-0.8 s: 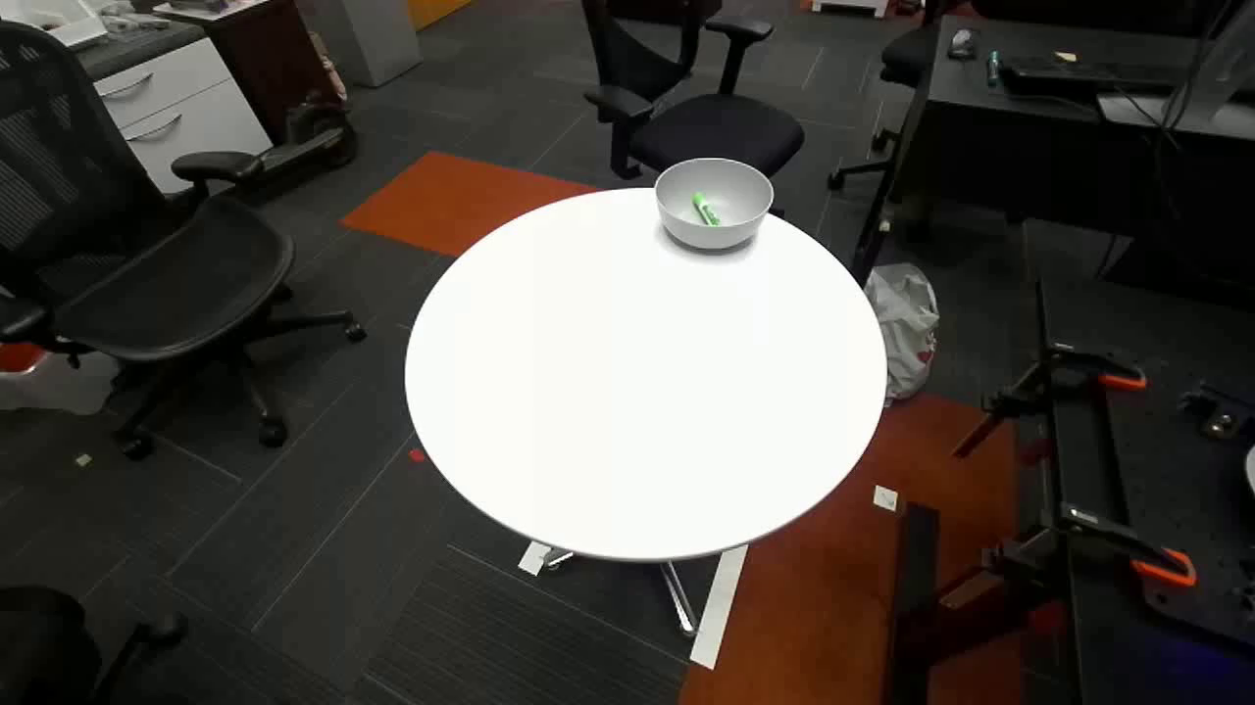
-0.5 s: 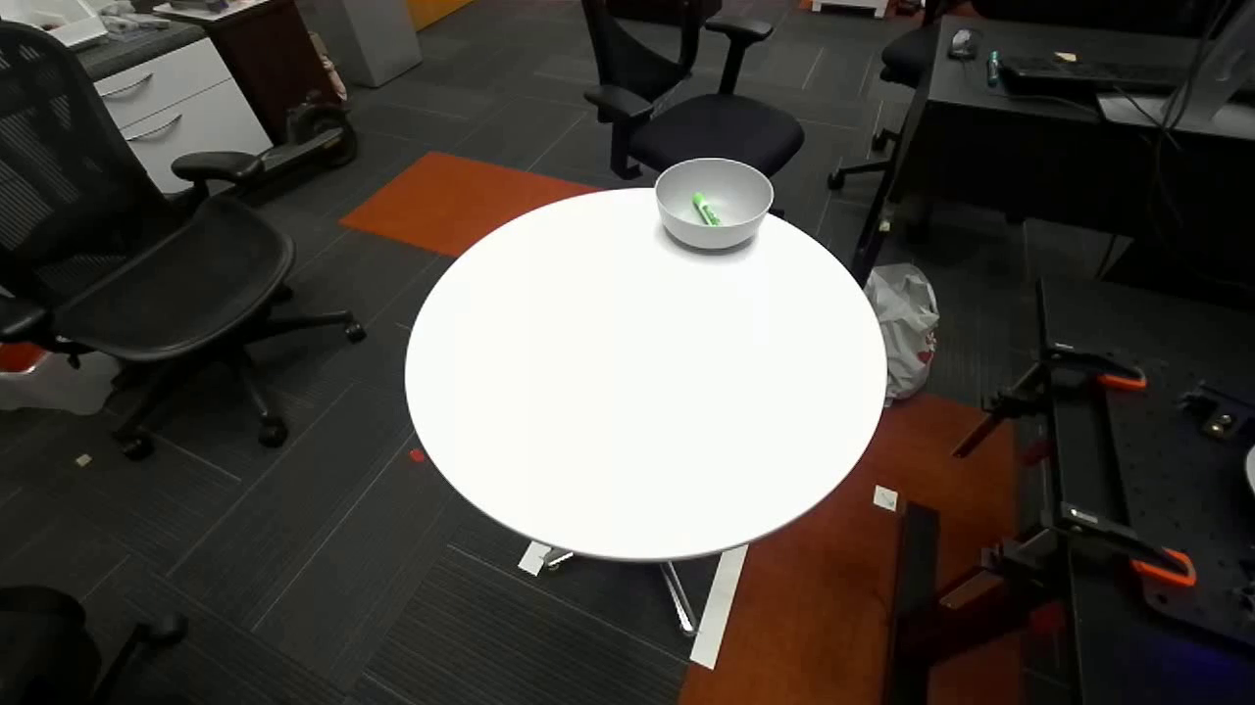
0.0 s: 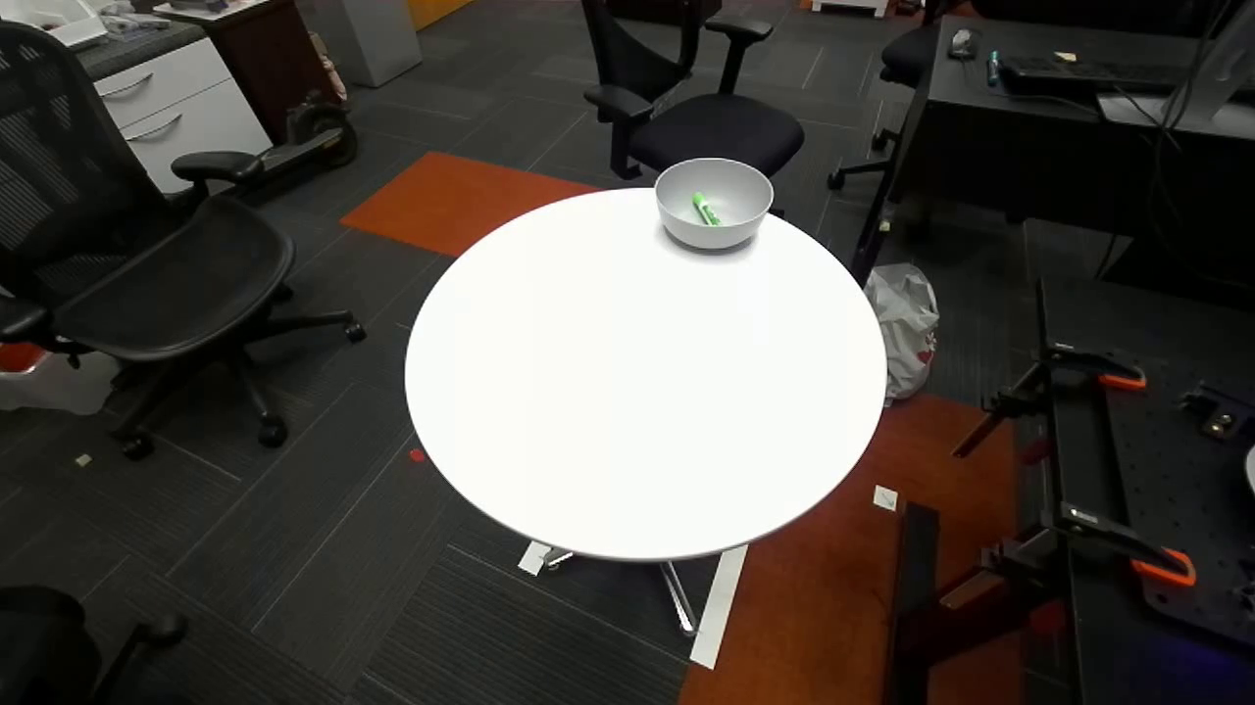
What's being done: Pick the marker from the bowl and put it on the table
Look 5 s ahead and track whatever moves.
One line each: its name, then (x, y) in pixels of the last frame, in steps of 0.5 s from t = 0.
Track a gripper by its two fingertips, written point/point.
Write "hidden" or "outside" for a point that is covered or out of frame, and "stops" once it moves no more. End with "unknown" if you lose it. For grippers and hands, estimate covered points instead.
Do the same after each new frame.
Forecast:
green and white marker: (710, 215) (710, 215) (710, 215) (710, 215) (710, 215) (710, 215) (710, 216) (713, 217) (713, 180) (712, 133) (723, 120)
gripper: outside (967, 3)/(934, 27) (878, 67)/(820, 90) (805, 113)/(748, 131) (771, 148)/(715, 163) (751, 175)/(700, 191) (745, 194)/(695, 211) (733, 209)/(703, 219) (723, 211)/(713, 215) (715, 145)/(704, 148) (725, 96)/(712, 99)

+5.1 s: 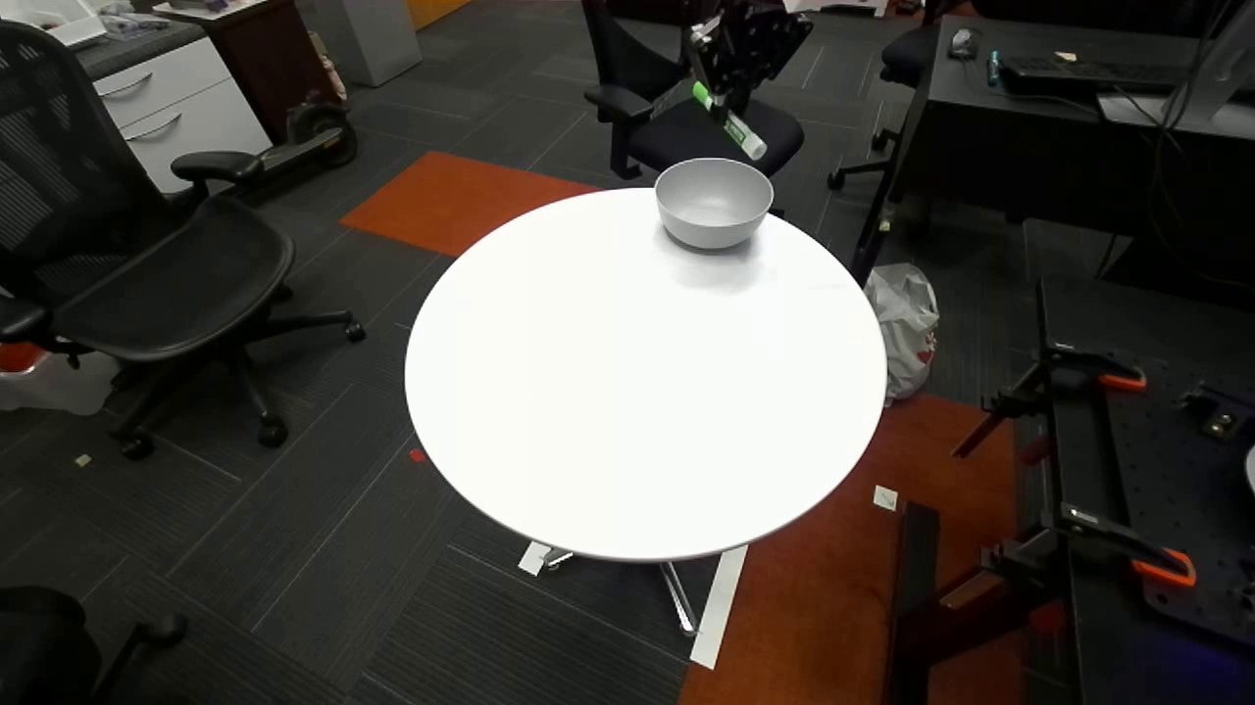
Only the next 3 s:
green and white marker: (728, 121) (766, 226) (782, 274) (796, 317) (794, 335) (791, 351) (785, 351)
gripper: (730, 111)/(716, 115) (762, 216)/(747, 224) (807, 264)/(793, 271) (795, 307)/(782, 313) (791, 325)/(775, 332) (798, 292)/(745, 313) (805, 233)/(737, 255)

